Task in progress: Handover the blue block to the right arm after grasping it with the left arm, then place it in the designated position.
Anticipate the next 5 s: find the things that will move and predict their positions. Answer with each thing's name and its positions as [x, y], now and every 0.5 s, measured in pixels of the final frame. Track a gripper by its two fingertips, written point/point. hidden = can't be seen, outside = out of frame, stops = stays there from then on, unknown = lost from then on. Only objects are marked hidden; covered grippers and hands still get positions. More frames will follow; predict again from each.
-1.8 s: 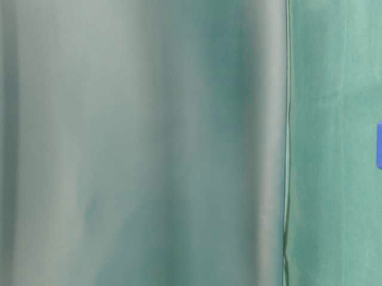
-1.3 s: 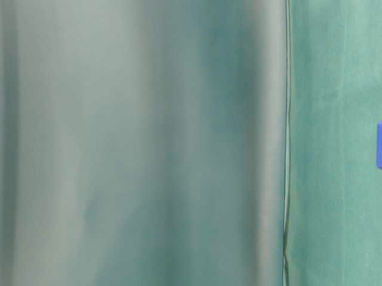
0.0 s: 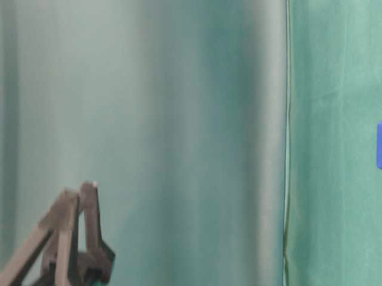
left gripper: [72, 192]/[90, 184] [75, 162]/[93, 160] [148, 145]/[142, 141] [197, 157]/[193, 156] [195, 153]/[191, 153] [194, 152]/[191, 153] [193, 149]/[189, 149] [247, 149]/[241, 148] [305, 146]/[299, 146] [358, 143]/[353, 144] [381, 144]/[379, 145]

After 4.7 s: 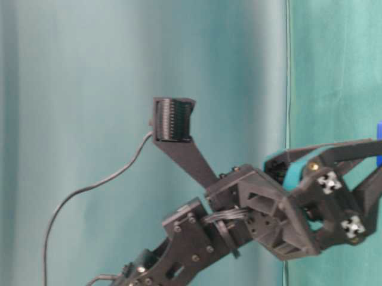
blue block: [380, 145] [380, 145] [380, 145] [376, 144] [321, 131] [210, 128] [83, 128] [82, 128] [84, 128] [63, 141] [43, 154]
left gripper: [381, 142]/[377, 143] [381, 145]/[381, 146] [381, 146]/[381, 146] [379, 145]/[378, 145] [341, 130]/[327, 132] [228, 126]/[220, 134] [93, 125]/[97, 141] [93, 124]/[97, 141] [94, 124]/[98, 141] [70, 136]/[79, 152] [45, 148]/[59, 163]

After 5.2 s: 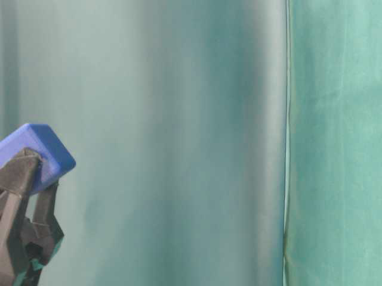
right gripper: outside outside outside outside outside outside outside outside [73, 27]/[0, 41] [77, 102]/[0, 119] [80, 177]/[0, 197]

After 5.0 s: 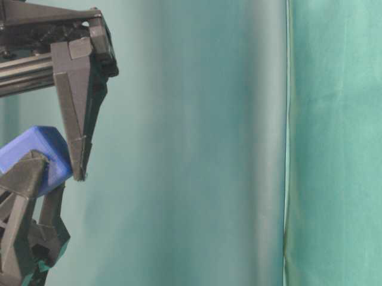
blue block: [39, 162] [41, 161] [41, 160] [42, 160] [44, 158] [46, 151] [46, 146] [41, 146] stops
left gripper: [41, 155]/[57, 170] [47, 154]/[61, 170] [46, 156]/[65, 168] [46, 158]/[68, 167] [47, 171]/[74, 170] [42, 208]/[70, 198] [38, 234]/[67, 217] [35, 243]/[65, 224] [33, 251]/[63, 229] stops
right gripper: [80, 179]/[0, 200] [89, 176]/[24, 194] [90, 176]/[25, 194] [91, 175]/[25, 193] [93, 173]/[27, 191] [95, 164]/[29, 184] [92, 160]/[28, 174] [79, 161]/[23, 160] [67, 162]/[21, 149] [63, 164]/[33, 149] [61, 165]/[41, 149]

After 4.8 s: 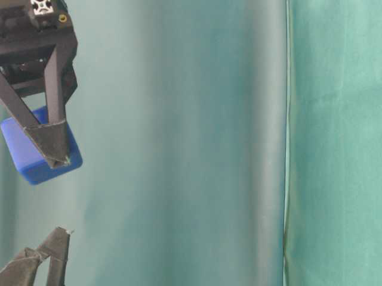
blue block: [41, 145] [41, 145] [42, 145] [76, 133] [122, 113] [150, 102] [195, 105] [295, 120] [364, 129] [380, 138] [379, 140]
right gripper: [61, 165]/[41, 149] [61, 165]/[41, 149] [61, 165]/[41, 149] [99, 152]/[78, 138] [148, 128]/[129, 117] [179, 115]/[157, 107] [225, 115]/[198, 110] [330, 128]/[294, 125] [381, 137]/[364, 133] [381, 152]/[381, 144] [381, 154]/[381, 146]

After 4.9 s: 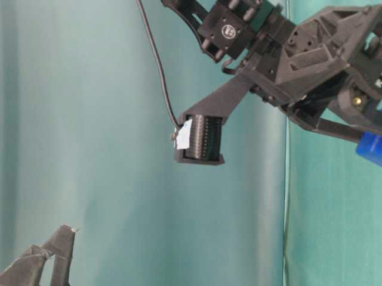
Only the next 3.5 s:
right gripper: [381, 153]/[381, 145] [381, 158]/[381, 148] [364, 157]/[359, 148] [274, 143]/[251, 140] [192, 119]/[180, 118] [167, 88]/[157, 96] [122, 43]/[118, 61] [87, 20]/[88, 43]

